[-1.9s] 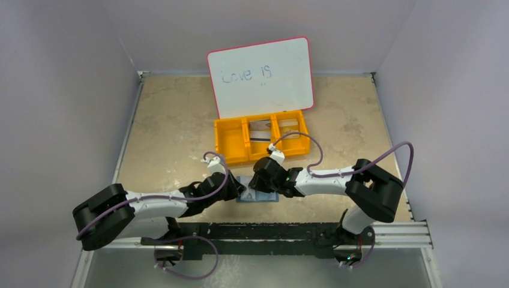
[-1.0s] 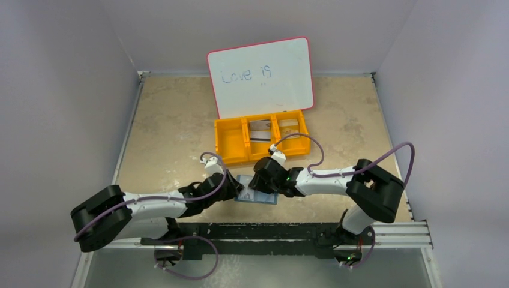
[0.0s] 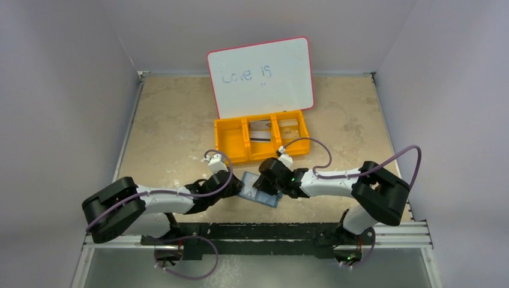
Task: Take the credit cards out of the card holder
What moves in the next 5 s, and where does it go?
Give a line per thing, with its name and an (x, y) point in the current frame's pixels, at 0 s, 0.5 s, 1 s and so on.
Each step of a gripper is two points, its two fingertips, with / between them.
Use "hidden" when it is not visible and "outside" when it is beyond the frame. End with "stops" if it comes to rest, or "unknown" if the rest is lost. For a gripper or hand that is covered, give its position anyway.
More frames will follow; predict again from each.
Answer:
silver credit card: (251, 186) (252, 185) (254, 185) (254, 185) (255, 185) (256, 185) (258, 185) (259, 188) (261, 186) (262, 184) (263, 183)
right gripper: (254, 185)/(258, 190) (254, 186)/(259, 190) (258, 186)/(262, 189) (258, 184)/(261, 187) (259, 186)/(262, 190) (259, 186)/(262, 190) (261, 188)/(264, 191) (265, 189)/(267, 191) (265, 187)/(267, 190) (263, 184)/(266, 187) (265, 181)/(267, 185)

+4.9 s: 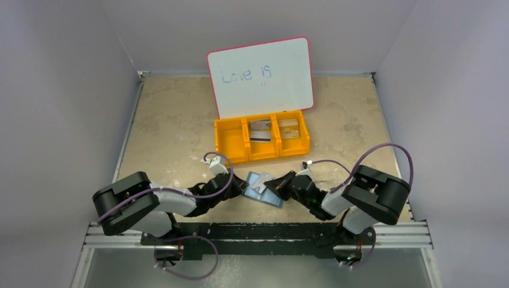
blue card holder: (265, 189) (259, 189) (247, 189) stops
silver credit card: (262, 184) (270, 177) (278, 141) (270, 134) (262, 127) (261, 130) stops
left gripper: (249, 184)/(244, 189) (242, 186)/(238, 192) (237, 184)/(233, 190) (230, 181)/(228, 190) (224, 178)/(223, 189) (218, 174)/(220, 186) (214, 170)/(218, 184) (214, 170)/(218, 184) (215, 170)/(219, 184) (216, 170)/(220, 184) (224, 174)/(227, 187)
right gripper: (264, 182)/(266, 185) (272, 176)/(274, 179) (278, 144)/(281, 147) (269, 132)/(272, 136) (260, 120)/(263, 125) (256, 124)/(261, 128) (258, 121)/(263, 125) (256, 123)/(263, 126) (256, 122)/(265, 125) (254, 116)/(263, 120) (263, 110)/(271, 118)

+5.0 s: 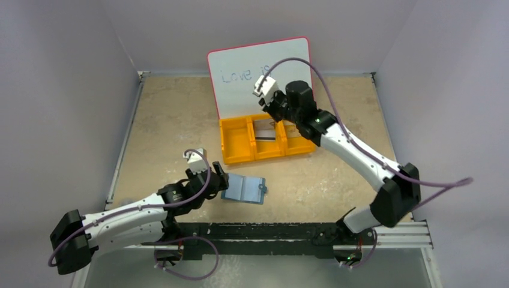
left gripper: (225, 174)/(227, 187) (235, 181)/(234, 190) (235, 183)/(232, 191) (235, 185)/(231, 193) (235, 185)/(231, 193) (237, 186)/(233, 193) stops
right gripper: (264, 109)/(272, 119) (249, 182)/(258, 187) (245, 183)/(253, 189) (246, 181)/(255, 193) (250, 181)/(259, 197) (254, 173)/(260, 190) stops

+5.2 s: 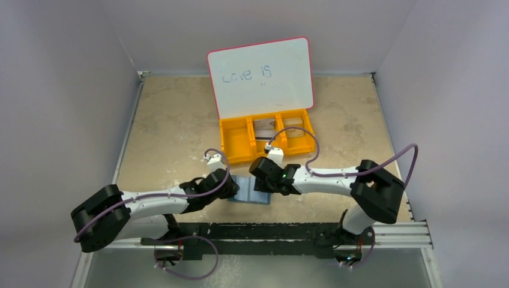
right gripper: (251, 172)/(256, 190) (249, 174)/(255, 187) (247, 177)/(255, 183) (255, 177)/(255, 189) (251, 175)/(254, 191) (254, 175)/(256, 191) (256, 176)/(259, 191) (258, 176)/(262, 192) (255, 177)/(258, 195) (251, 175)/(256, 191) (238, 177)/(245, 184)

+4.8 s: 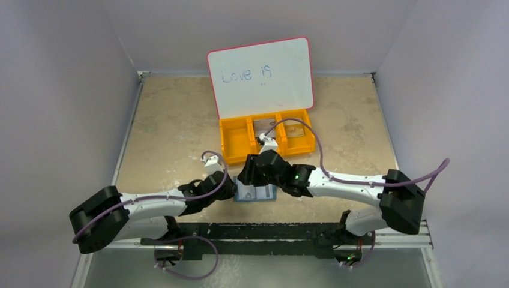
silver credit card: (247, 189) (246, 189) (246, 189) (247, 189) (250, 189) (251, 189) (254, 188) (260, 187) (268, 179) (277, 146) (276, 128)
right gripper: (239, 177)/(246, 185) (237, 176)/(245, 183) (248, 185)/(254, 191) (252, 185)/(258, 190) (251, 188)/(258, 192) (255, 189)/(259, 192) (257, 187)/(260, 190) (263, 186)/(265, 188) (270, 178)/(272, 181) (279, 148)/(282, 151) (275, 125)/(278, 129)

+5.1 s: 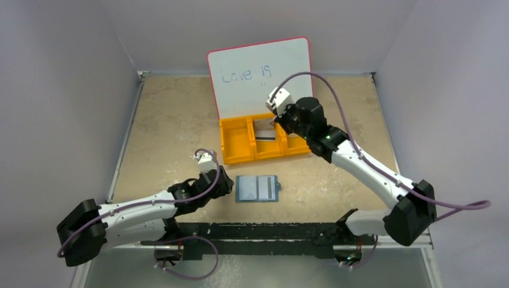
silver credit card: (275, 123) (264, 129) (265, 130) (266, 131) (266, 131) (266, 133) stops
left gripper: (233, 182)/(231, 191) (228, 181)/(226, 190) (225, 180)/(224, 190) (222, 178)/(221, 189) (221, 178)/(221, 190) (224, 178)/(223, 190) (230, 178)/(228, 188) (247, 179)/(243, 188) (258, 184)/(252, 190) stops
right gripper: (274, 119)/(278, 123) (262, 125)/(266, 129) (260, 125)/(265, 129) (259, 123)/(265, 127) (258, 121)/(265, 125) (263, 119)/(271, 126) (272, 120)/(280, 131) (261, 179)/(270, 186) (266, 188)/(272, 195) stops

